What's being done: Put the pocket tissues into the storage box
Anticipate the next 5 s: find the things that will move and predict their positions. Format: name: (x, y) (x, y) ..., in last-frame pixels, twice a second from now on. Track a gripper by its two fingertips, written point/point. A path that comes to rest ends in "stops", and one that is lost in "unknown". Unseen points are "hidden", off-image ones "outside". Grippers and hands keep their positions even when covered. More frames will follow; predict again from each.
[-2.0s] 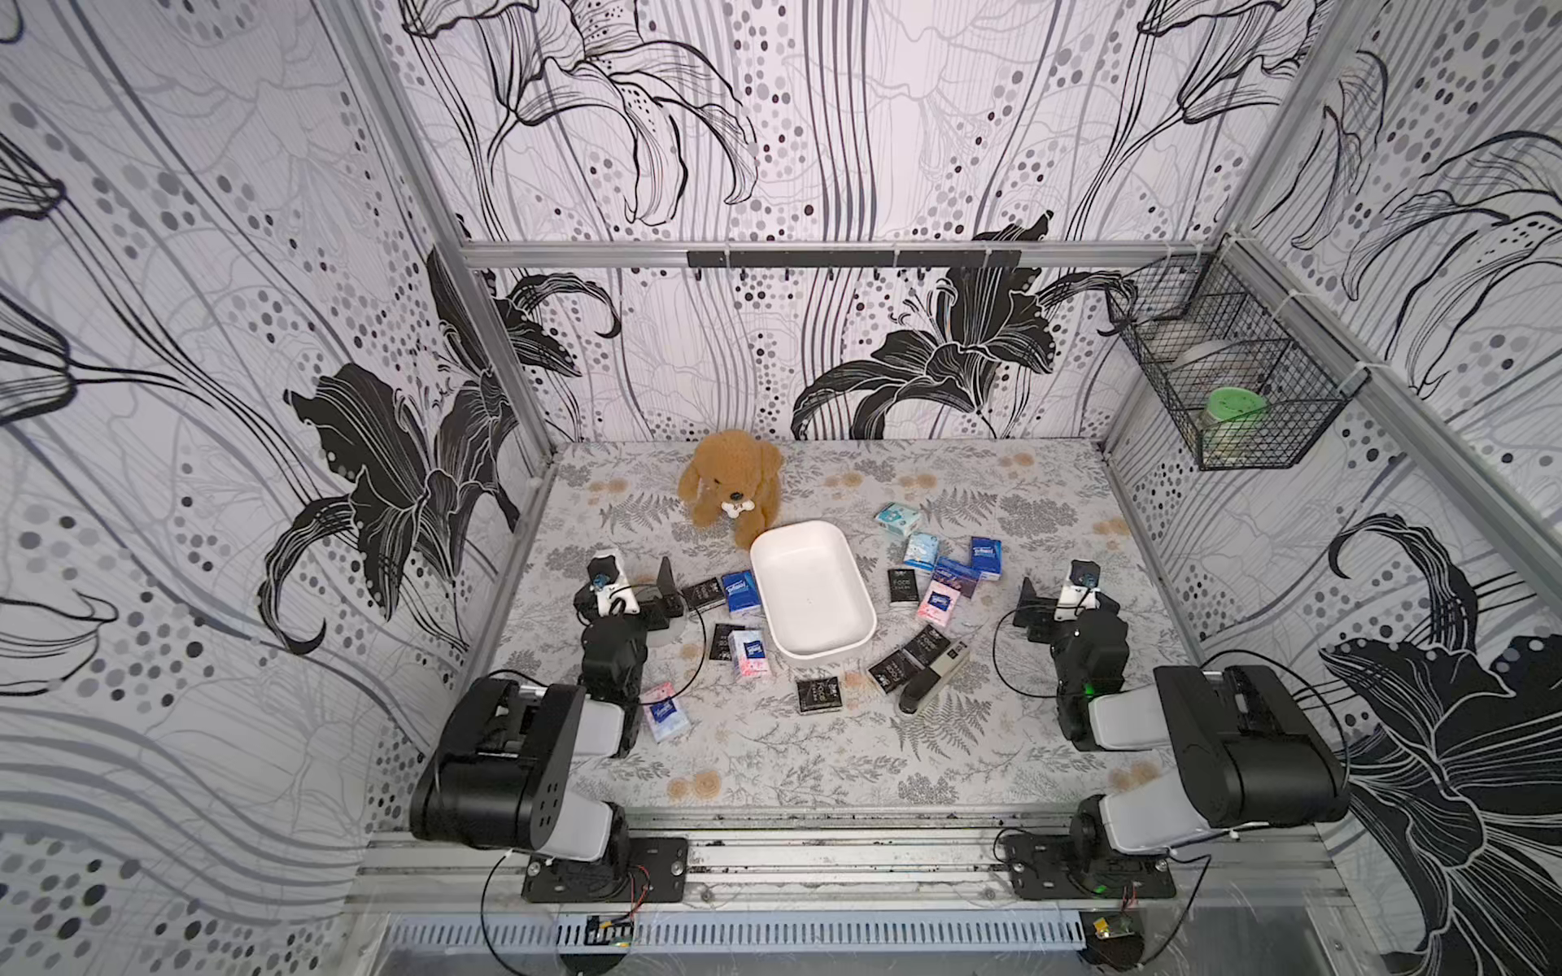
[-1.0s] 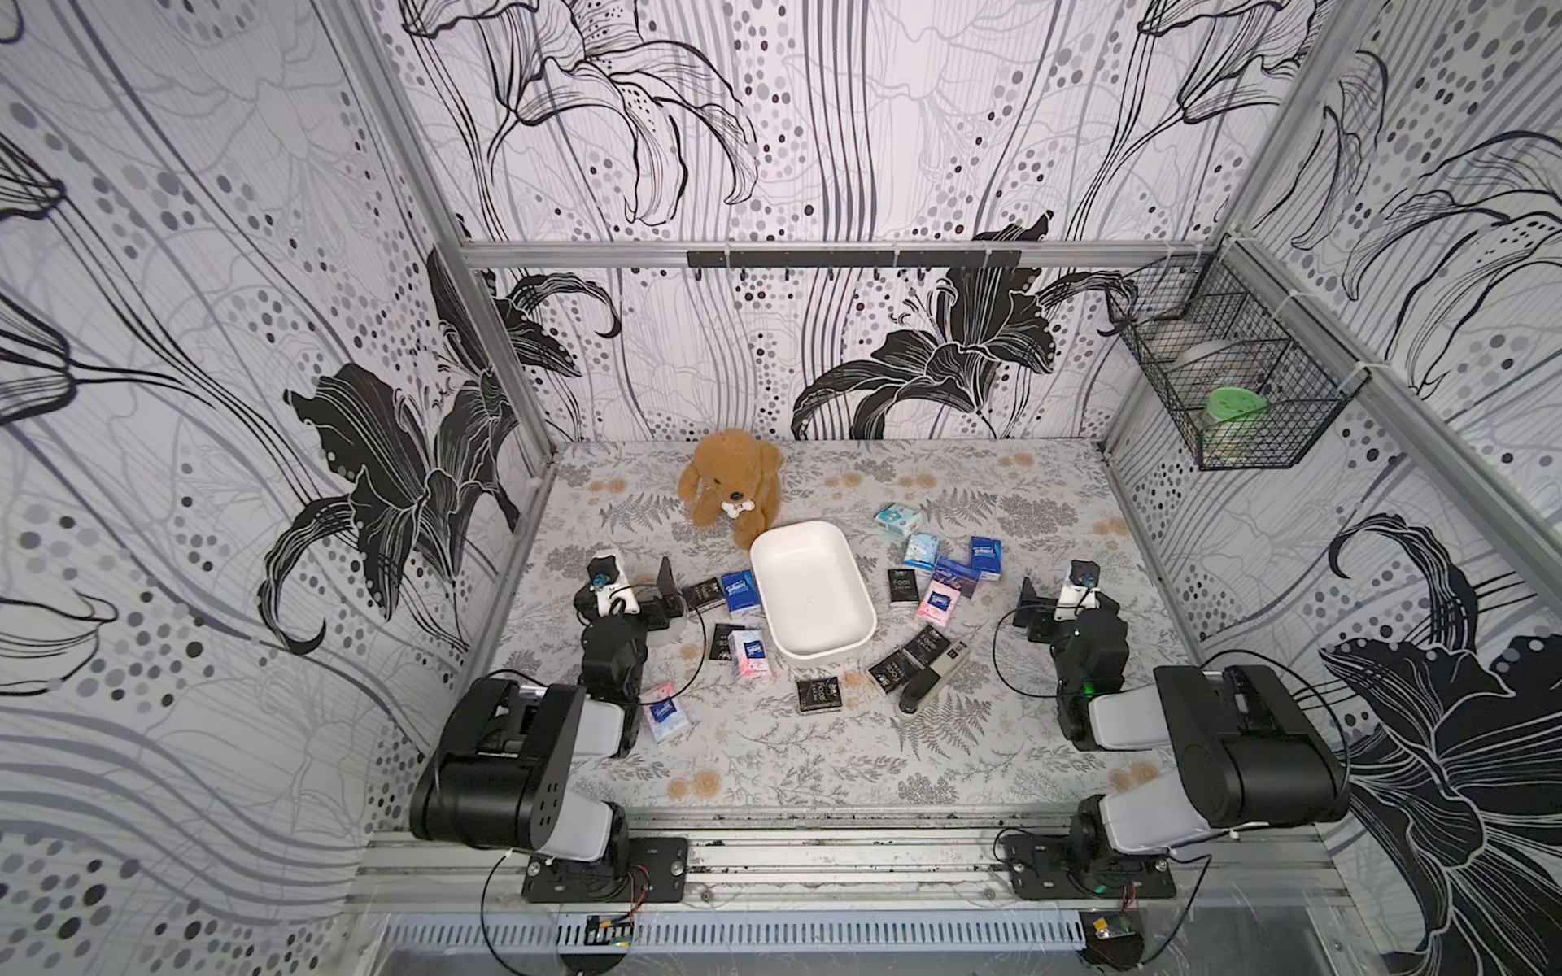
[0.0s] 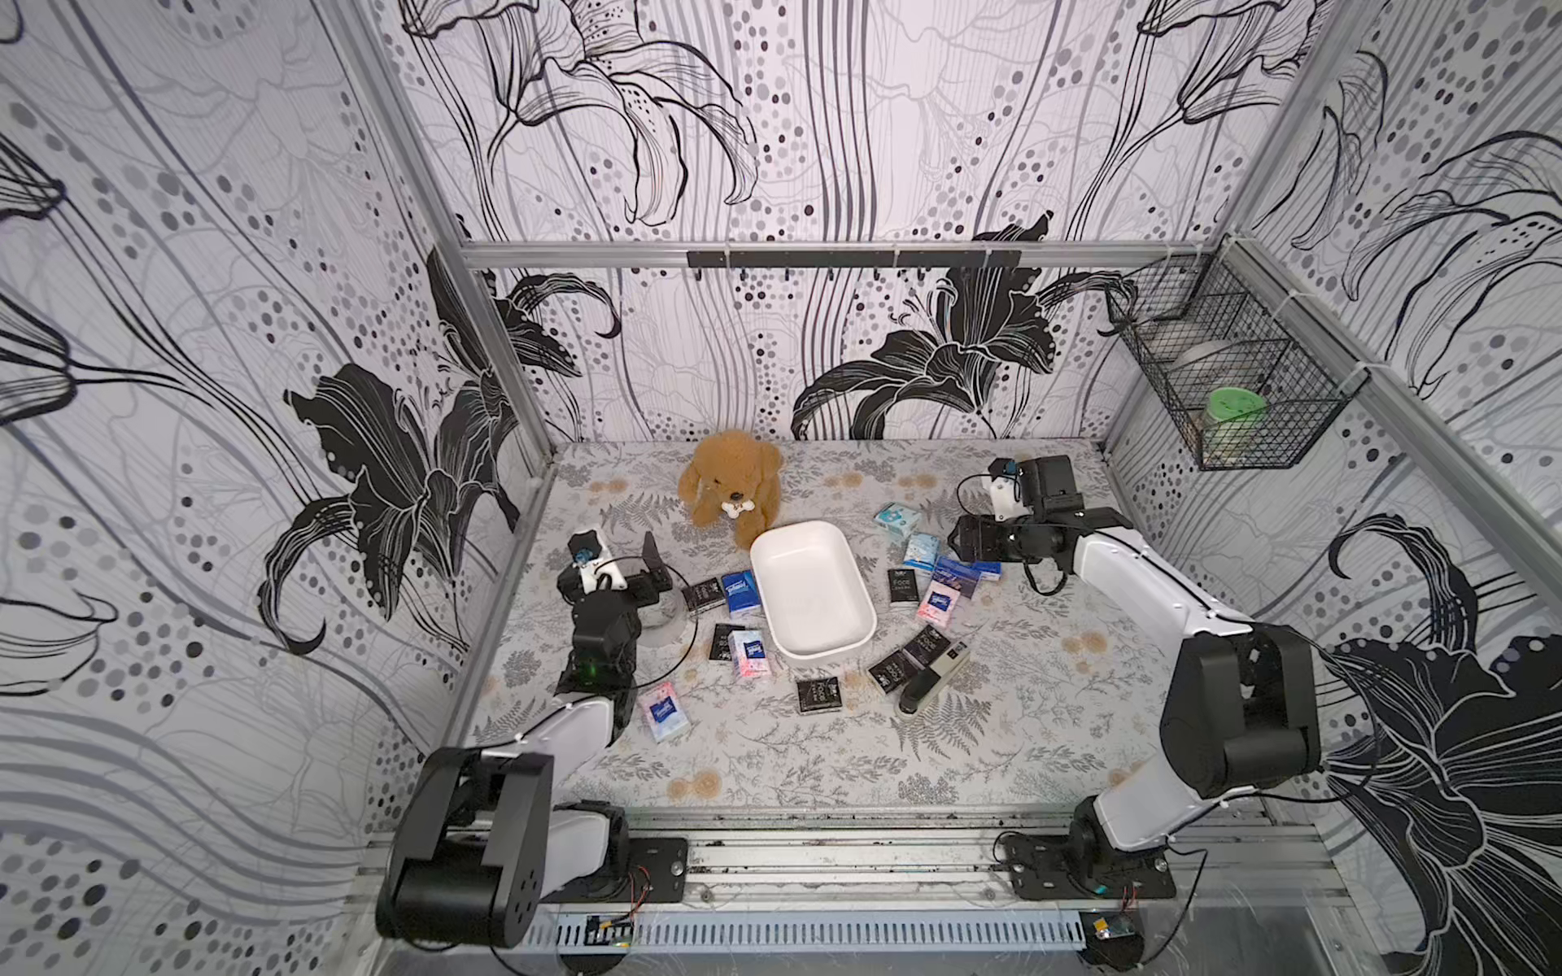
dark purple tissue pack: (957, 576) (957, 576) (957, 576) (952, 576) (951, 567) (956, 542) (889, 538) (790, 566) (777, 563) stops
robot's left gripper: (585, 552)/(646, 535) (608, 567)/(657, 534) (645, 588)/(685, 550) (645, 588)/(683, 549) (644, 598)/(682, 559) (655, 604)/(690, 564) (659, 605)/(694, 565) (659, 615)/(696, 575) (661, 627)/(698, 588) stops
robot's right gripper: (949, 539)/(993, 538) (939, 569)/(978, 557) (946, 574)/(970, 565) (945, 577)/(966, 570) (951, 578)/(960, 574) (963, 546)/(973, 544) (891, 540)/(900, 540) (793, 565)/(802, 565) (775, 557)/(783, 559) stops

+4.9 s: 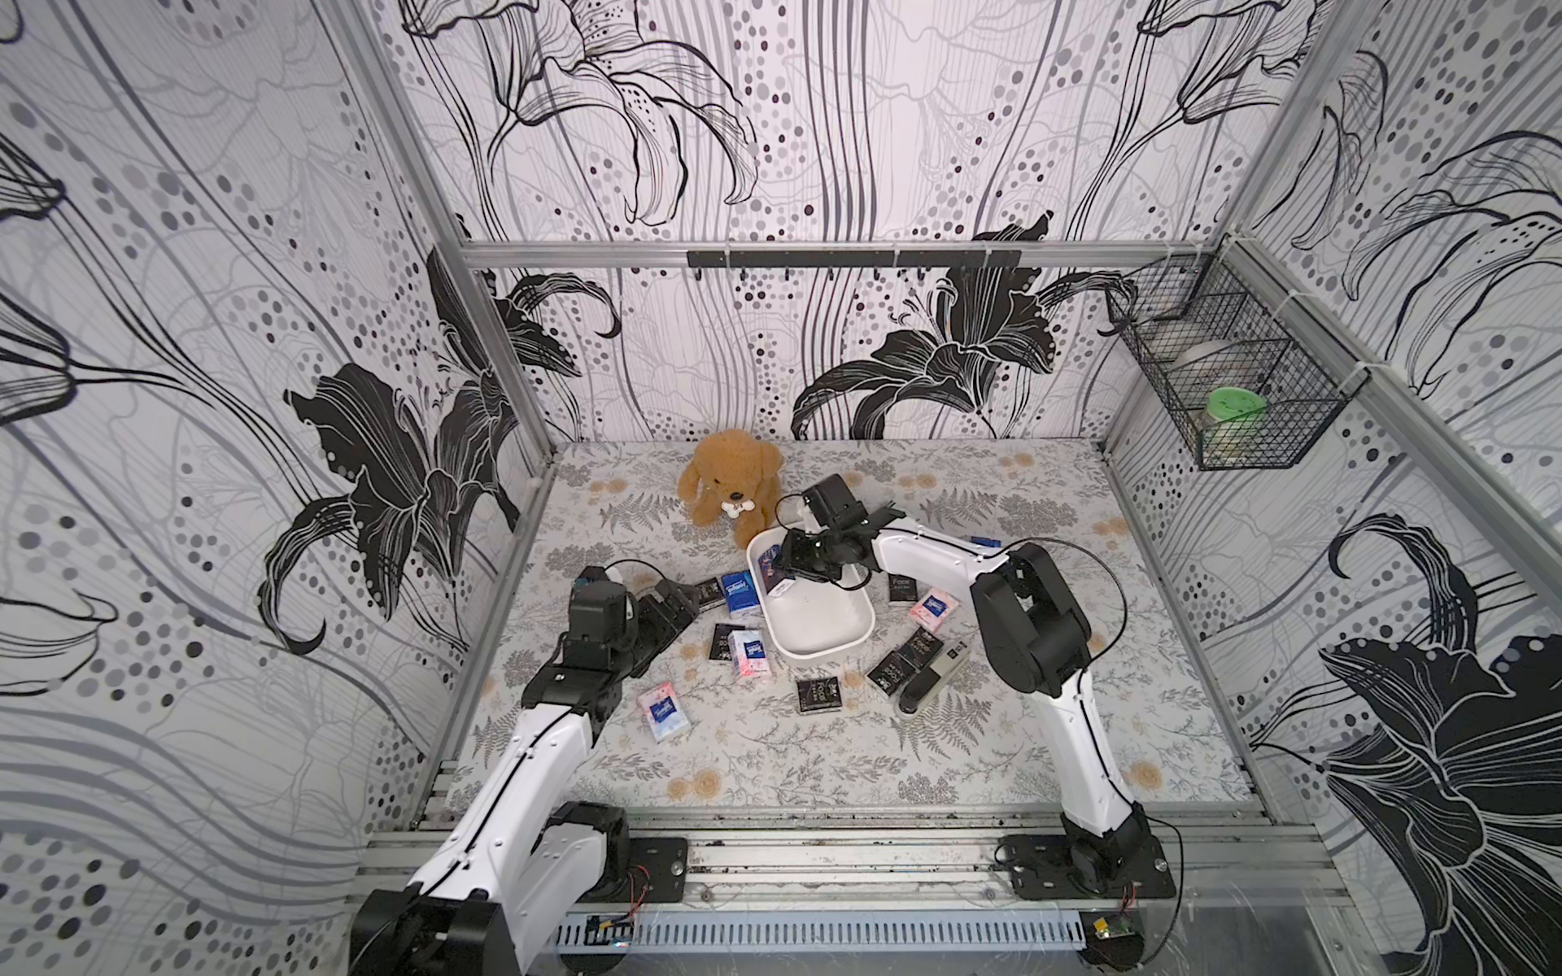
teal tissue pack: hidden hidden hidden (896, 517) (896, 517) hidden hidden hidden hidden (781, 569) (775, 569)
robot's left gripper: (661, 631)/(698, 592) (661, 632)/(698, 593) (673, 631)/(711, 592) (695, 622)/(733, 586) (695, 619)/(733, 583) (695, 620)/(734, 583) (694, 620)/(732, 582) (680, 613)/(721, 575) (670, 622)/(712, 584) (665, 632)/(708, 595) (663, 640)/(706, 603)
robot's right gripper: (773, 560)/(789, 564) (768, 551)/(801, 557) (798, 513)/(835, 518) (871, 492)/(919, 492) (866, 504)/(908, 487) (871, 521)/(911, 499) (880, 525)/(902, 512) (886, 519)/(911, 515) (820, 531)/(847, 529) (771, 565)/(798, 564) (759, 558)/(789, 558)

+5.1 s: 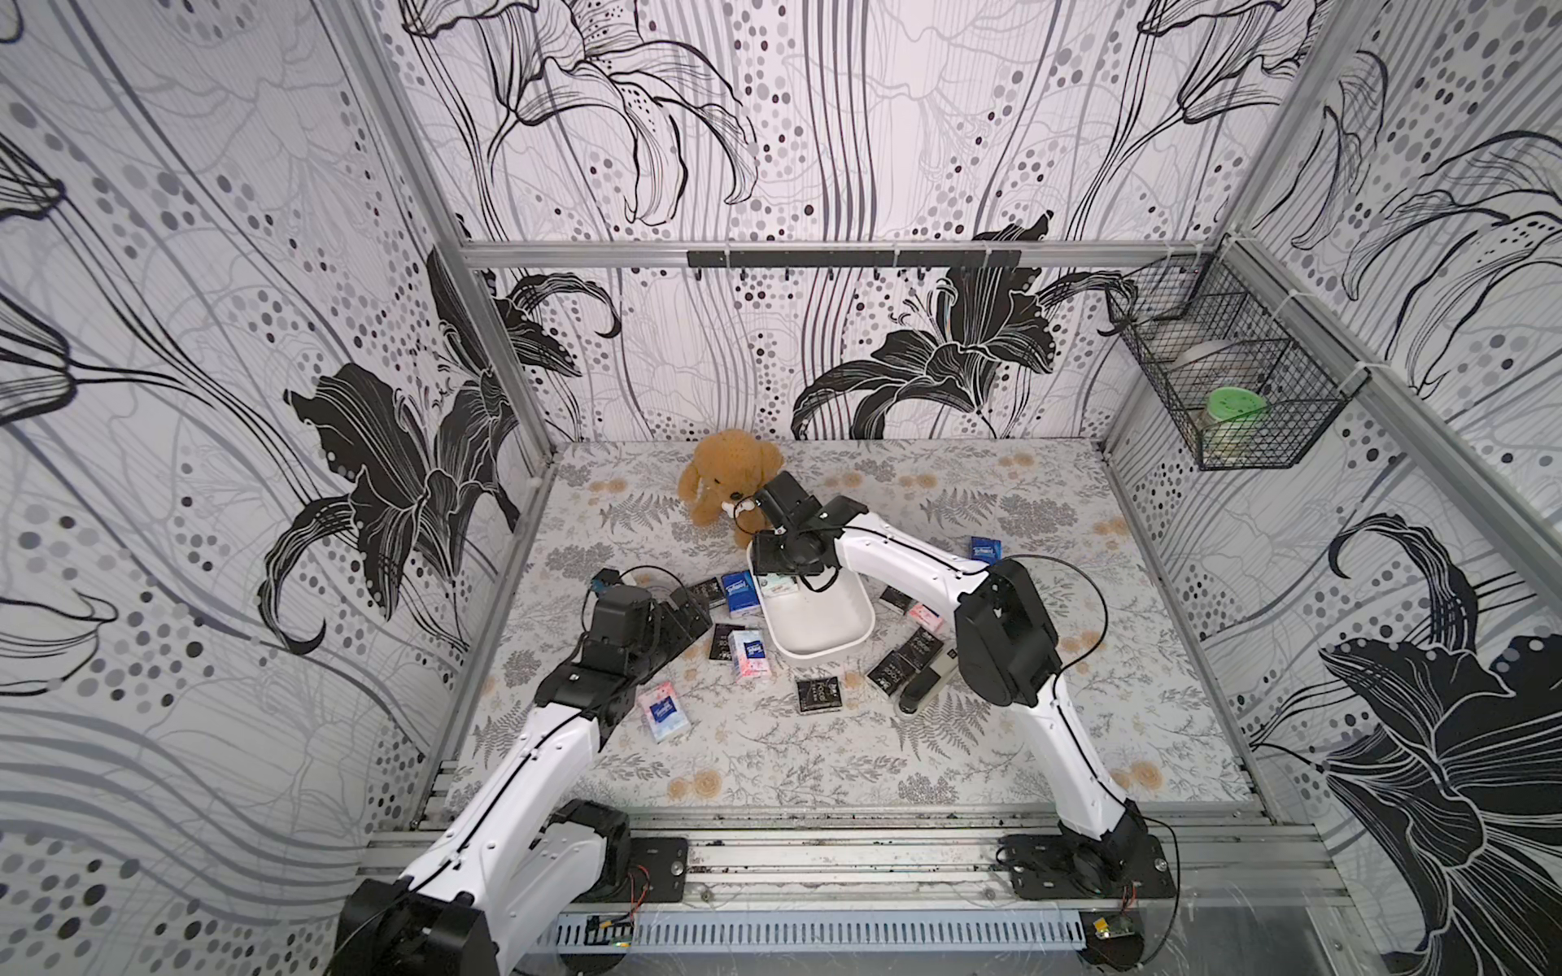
robot's left gripper: (662, 639)/(706, 603) (662, 640)/(707, 604) (676, 633)/(721, 599) (691, 630)/(735, 596) (691, 618)/(735, 584) (688, 616)/(732, 582) (685, 617)/(729, 583) (685, 617)/(729, 584) (685, 633)/(729, 599) stops
robot's right gripper: (754, 555)/(787, 555) (761, 556)/(804, 555) (840, 564)/(889, 568) (918, 610)/(972, 624) (920, 603)/(967, 623) (918, 606)/(957, 625) (916, 596)/(955, 617) (919, 604)/(948, 619) (922, 595)/(948, 603) (852, 540)/(877, 540) (798, 549)/(820, 545)

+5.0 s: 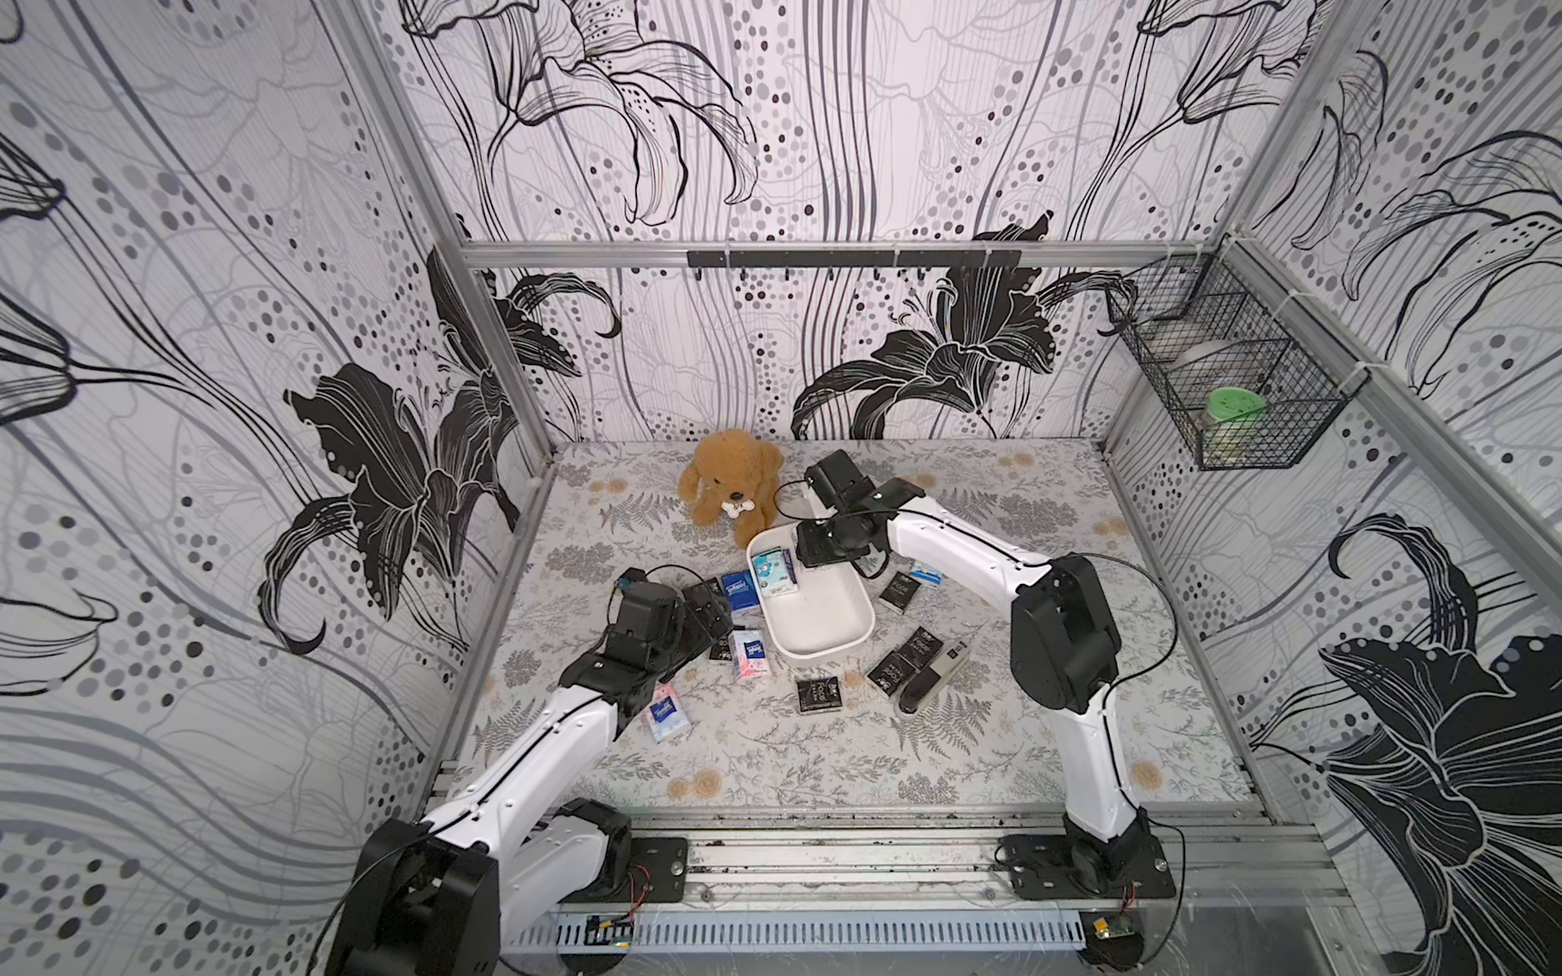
light blue tissue pack: (928, 564) (928, 564) (928, 564) (928, 564) (928, 564) (928, 564) (928, 564) (929, 564) hidden hidden (810, 554)
robot's right gripper: (798, 549)/(820, 545) (797, 561)/(820, 556) (790, 560)/(821, 555) (798, 547)/(832, 541) (866, 509)/(918, 511) (900, 526)/(952, 536) (906, 556)/(950, 566) (914, 560)/(943, 566) (877, 530)/(903, 532) (796, 519)/(821, 516) (794, 547)/(818, 543)

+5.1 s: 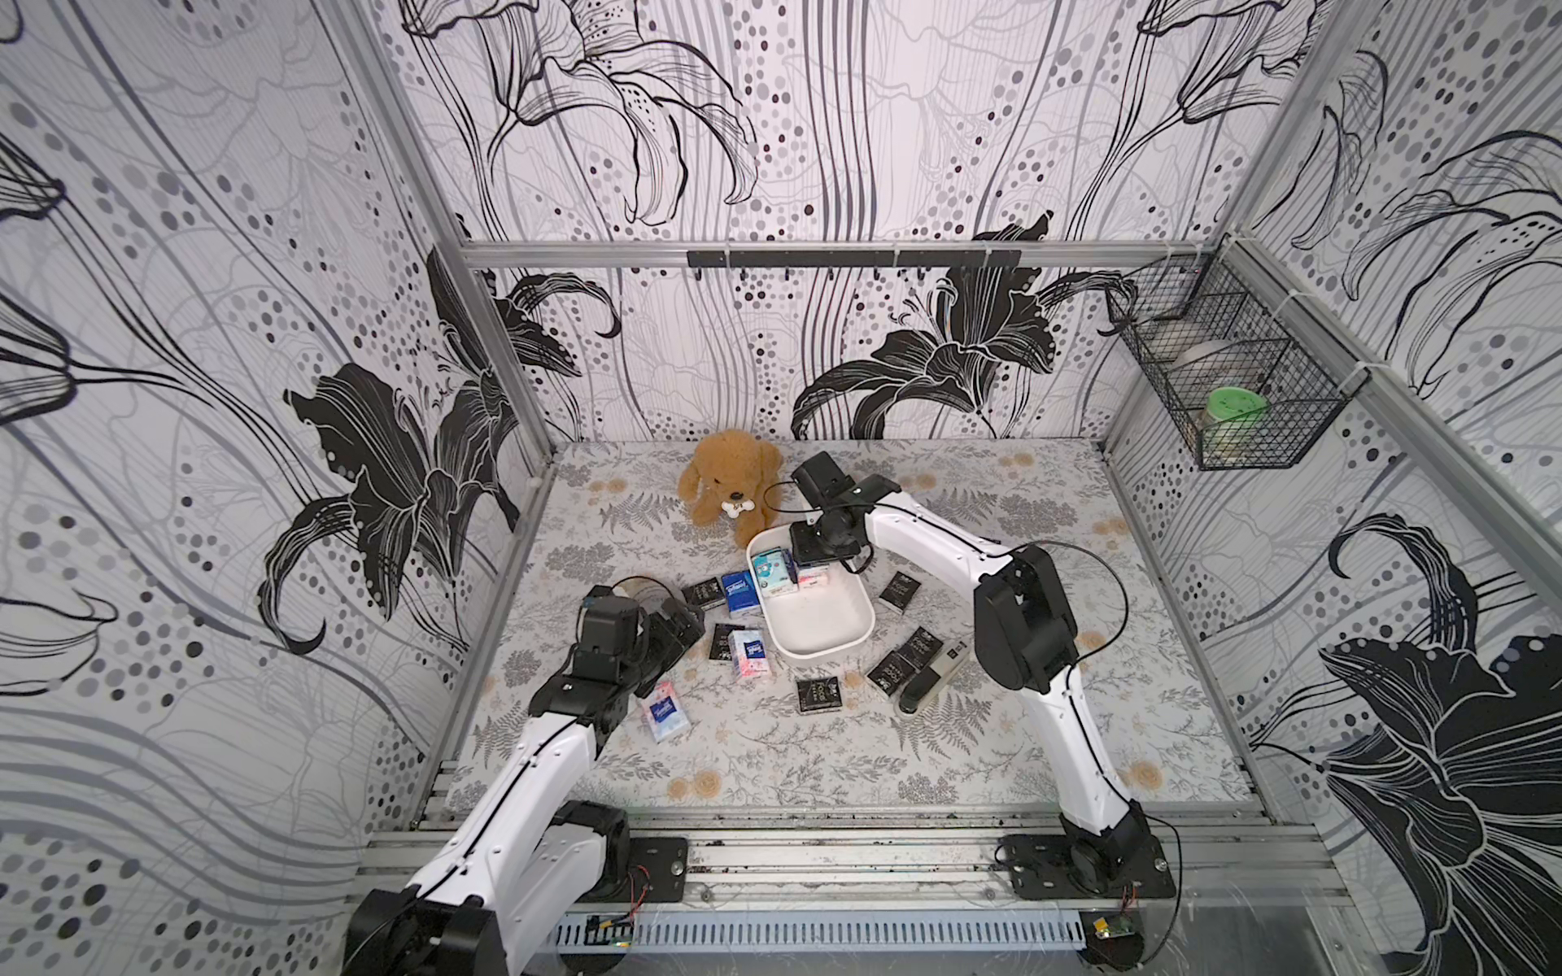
dark blue tissue pack: hidden (986, 556) (986, 556) (986, 556) (986, 556) (983, 556) (981, 556) (980, 556) (967, 559) (908, 575) (850, 590)
robot's left gripper: (665, 654)/(703, 613) (667, 650)/(705, 610) (681, 650)/(717, 610) (703, 635)/(741, 598) (704, 635)/(743, 598) (704, 632)/(742, 594) (702, 629)/(740, 591) (699, 631)/(738, 593) (699, 633)/(738, 595) (693, 632)/(733, 595) (683, 639)/(725, 603)
robot's right gripper: (794, 550)/(818, 546) (786, 550)/(823, 543) (830, 514)/(877, 508) (937, 543)/(991, 548) (962, 545)/(1014, 553) (961, 550)/(1001, 555) (960, 548)/(999, 552) (965, 556)/(993, 559) (957, 551)/(984, 557) (868, 579)/(895, 581) (810, 610)/(836, 608)

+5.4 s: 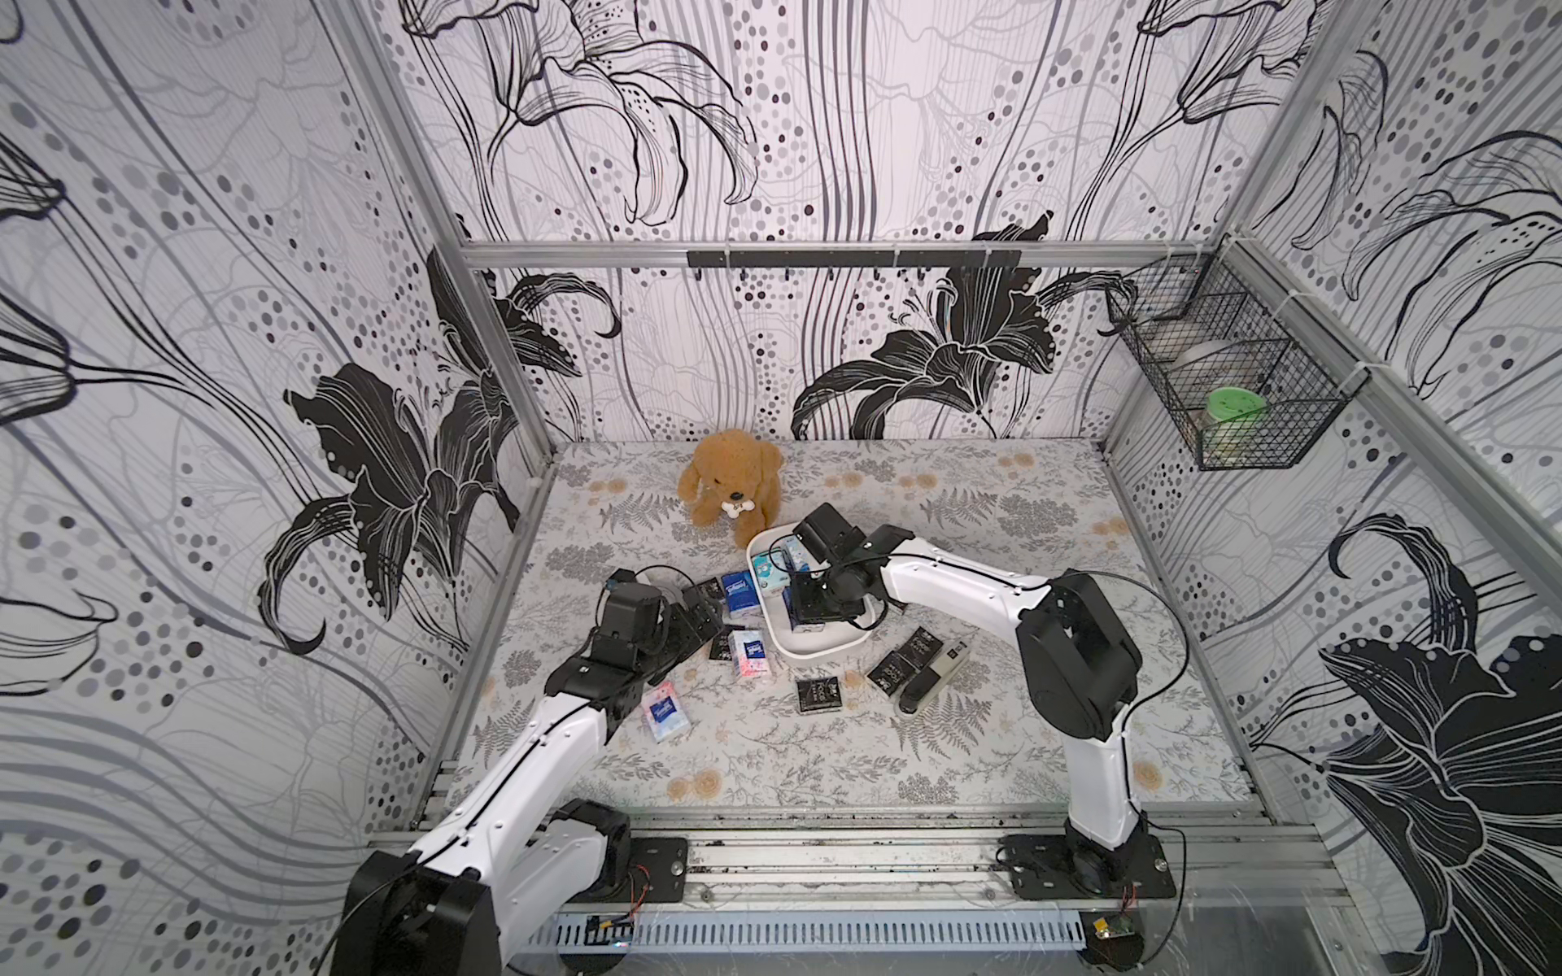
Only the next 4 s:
pink tissue pack: (749, 651) (749, 651) (749, 651) (749, 651) (751, 654) (751, 652) (749, 649) (752, 615) (786, 611)
robot's left gripper: (676, 643)/(719, 607) (675, 643)/(718, 608) (677, 649)/(717, 620) (703, 667)/(742, 643) (721, 669)/(754, 647) (733, 667)/(754, 654) (738, 658)/(743, 655) (741, 621)/(746, 618) (776, 620)/(781, 617)
robot's right gripper: (790, 611)/(816, 609) (773, 610)/(799, 608) (768, 610)/(803, 607) (777, 578)/(817, 574) (802, 585)/(842, 582) (810, 577)/(851, 576) (815, 576)/(856, 575) stops

